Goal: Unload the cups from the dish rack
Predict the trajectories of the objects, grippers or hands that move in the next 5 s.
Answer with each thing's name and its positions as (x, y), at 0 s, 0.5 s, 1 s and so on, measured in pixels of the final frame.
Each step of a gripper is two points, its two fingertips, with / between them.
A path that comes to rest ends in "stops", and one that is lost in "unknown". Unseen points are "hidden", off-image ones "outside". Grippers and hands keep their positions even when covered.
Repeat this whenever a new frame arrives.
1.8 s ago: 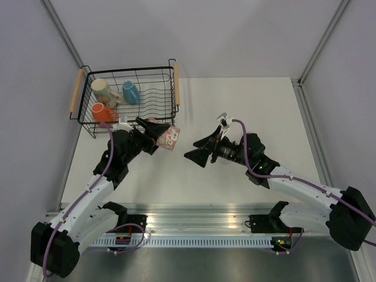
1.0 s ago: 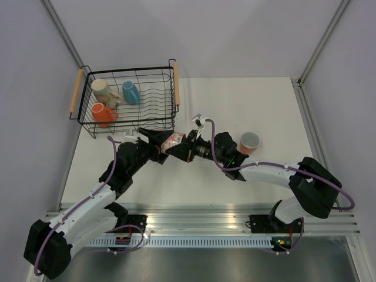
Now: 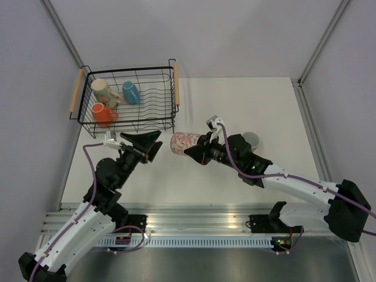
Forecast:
pink patterned mug: (187, 144) (206, 150) (236, 169) (249, 174) stops
robot's left gripper: (161, 140)/(160, 130) (155, 139)/(159, 130) (155, 137)/(166, 131) (156, 134)/(172, 131) (150, 131)/(167, 127) (143, 123)/(161, 117) (130, 90)/(149, 80) (130, 84)/(147, 76) (126, 92)/(142, 85) (120, 95)/(135, 87) (129, 95)/(143, 89)
robot's right gripper: (185, 150)/(186, 149) (201, 154)/(202, 153) (234, 176)/(235, 175) (241, 178)/(243, 178) (237, 177)/(239, 176) (233, 175)/(248, 169) (232, 146)/(255, 140) (221, 152)/(241, 144) (213, 151)/(233, 144) (210, 153)/(230, 146) (209, 153)/(228, 145)

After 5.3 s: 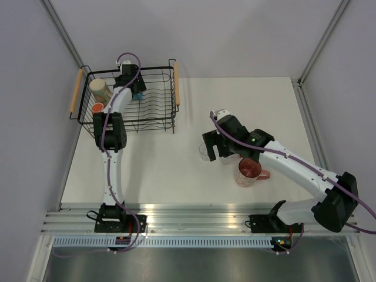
blue mug: (133, 91) (134, 94) (135, 82) (155, 112) (167, 143) (169, 152) (168, 155) (169, 152) (172, 151) (183, 155) (207, 171)
robot's left gripper: (128, 93)/(142, 88) (128, 96)/(142, 91) (128, 77)/(144, 72) (150, 109)/(161, 101) (170, 145)/(174, 136) (173, 154)/(174, 144) (173, 161)/(172, 150) (176, 156)/(173, 145) (179, 152)/(175, 141) (173, 152)/(170, 141) (161, 137)/(173, 130)
robot's right gripper: (209, 154)/(228, 146) (211, 154)/(230, 146) (213, 152)/(232, 144) (200, 149)/(216, 140) (183, 155)/(195, 146) (170, 160)/(181, 151) (166, 157)/(175, 150) (166, 155)/(171, 152) (168, 151)/(169, 151) (179, 152)/(180, 152) (204, 174)/(204, 174)

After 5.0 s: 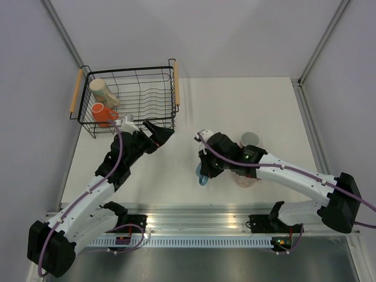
blue mug: (206, 170) (221, 176) (225, 177) stops
orange mug: (103, 115) (103, 115) (103, 115) (103, 115) (103, 115) (104, 115) (104, 116) (104, 115) (103, 115) (112, 117) (137, 111)
robot's left gripper: (162, 138)/(173, 130) (153, 137)/(169, 131) (150, 135)/(167, 129) (143, 120)/(162, 114) (109, 105)/(126, 94) (101, 119)/(117, 109) (95, 122)/(108, 112) (97, 125)/(110, 115) (96, 120)/(107, 112) (103, 125)/(115, 117) (129, 117)/(143, 110)
robot's right gripper: (202, 172)/(202, 172) (217, 182)/(218, 182) (215, 181)/(222, 177) (205, 163)/(222, 153) (203, 166)/(220, 153) (204, 171)/(221, 159) (202, 173)/(219, 160) stops

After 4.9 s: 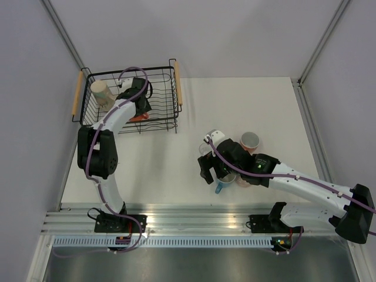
orange mug: (136, 112) (153, 103) (167, 115) (172, 137) (171, 153) (171, 155) (174, 155) (186, 161) (193, 173) (202, 177) (205, 177)
robot's left gripper: (128, 117)/(142, 111) (147, 109)/(161, 102) (166, 116)/(176, 113) (176, 140)/(179, 144) (176, 153)/(176, 159) (180, 159)/(179, 164) (177, 157)/(178, 163) (154, 138)/(166, 138) (135, 137)/(151, 130) (130, 136)/(147, 127) (130, 134)/(148, 125)
robot's right gripper: (201, 174)/(218, 162) (199, 165)/(216, 154) (188, 164)/(200, 151) (185, 164)/(193, 151) (180, 158)/(186, 150) (174, 154)/(175, 152) (174, 153)/(174, 153) (183, 158)/(183, 158) (184, 173)/(184, 173) (196, 181)/(196, 180) (194, 181)/(198, 178)

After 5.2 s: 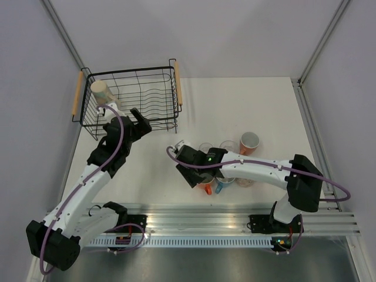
tall cream patterned mug: (105, 96) (105, 96) (105, 96) (105, 96) (103, 93) (104, 96) (115, 100) (129, 104) (136, 112) (149, 137) (152, 146)
robot's left gripper: (128, 130)/(146, 120) (113, 110)/(129, 98) (103, 101)/(118, 91) (95, 99)/(109, 90) (98, 98)/(109, 91) (99, 103)/(112, 96) (113, 94)/(126, 84) (131, 113)/(140, 100) (138, 113)/(142, 105) (155, 143)/(155, 138) (157, 146)/(156, 147)
robot's right gripper: (191, 182)/(200, 173) (180, 165)/(197, 150) (186, 174)/(202, 160) (183, 176)/(199, 162) (183, 177)/(199, 164) (182, 177)/(198, 164) (183, 173)/(199, 160) (185, 161)/(202, 150) (181, 156)/(197, 146) (172, 153)/(180, 146) (169, 151)/(170, 147)

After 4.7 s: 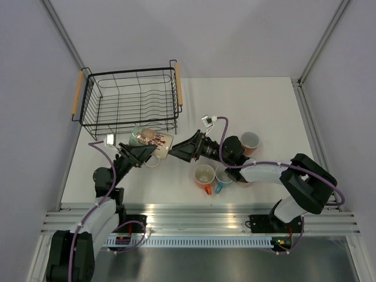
tall cream patterned mug: (152, 144) (153, 147) (154, 149) (155, 145) (163, 149) (174, 156) stops
robot's left gripper: (157, 145)/(156, 144) (157, 148)/(158, 152) (158, 152)/(163, 156) (159, 155)/(164, 158) (147, 149)/(156, 149) (118, 142)/(131, 134) (116, 145)/(130, 136) (115, 144)/(129, 135) (114, 143)/(129, 133) (119, 128)/(137, 123) (115, 125)/(134, 123)
robot's right gripper: (169, 152)/(172, 147) (168, 148)/(168, 144) (160, 148)/(161, 148) (159, 147)/(159, 147) (164, 146)/(165, 145) (167, 159)/(168, 158) (167, 164)/(168, 163) (169, 165)/(171, 162) (162, 163)/(175, 145) (185, 141)/(205, 126) (209, 141)/(231, 131)

